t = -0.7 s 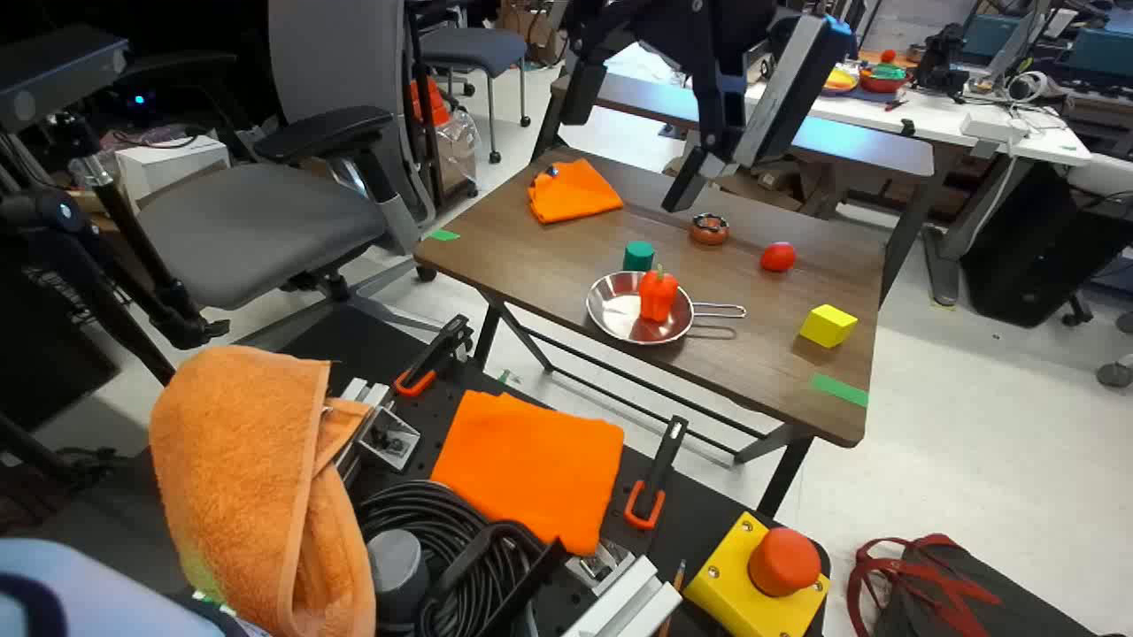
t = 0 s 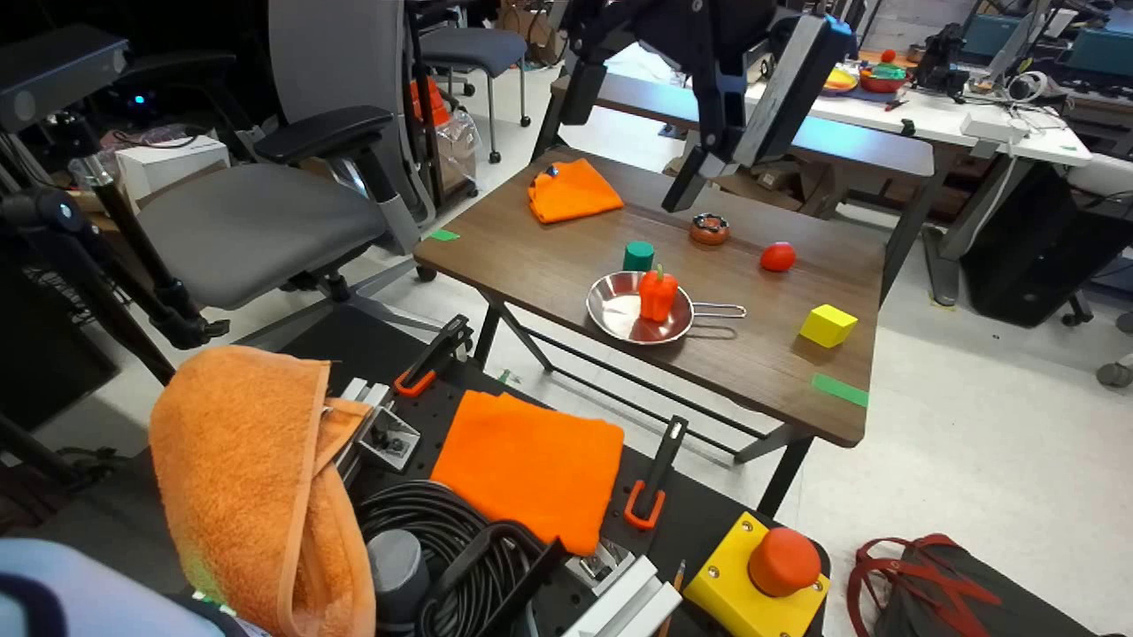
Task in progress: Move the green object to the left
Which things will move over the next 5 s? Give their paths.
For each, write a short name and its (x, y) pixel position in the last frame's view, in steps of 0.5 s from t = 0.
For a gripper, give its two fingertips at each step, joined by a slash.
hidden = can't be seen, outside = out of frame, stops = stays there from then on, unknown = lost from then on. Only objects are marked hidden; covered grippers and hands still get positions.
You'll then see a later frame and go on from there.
green cylinder: (637, 260) (637, 260) (637, 260) (637, 260) (637, 260) (637, 260) (636, 259) (634, 259) (630, 253) (600, 234) (548, 231)
gripper: (676, 206)/(579, 129) (686, 196)/(590, 121) (776, 133)/(675, 91) (729, 130)/(651, 107) (694, 157)/(633, 134) (674, 196)/(620, 175) (665, 226)/(615, 206) (655, 258)/(605, 238) (640, 261)/(613, 250) (624, 239)/(601, 231) (553, 231)/(530, 224)

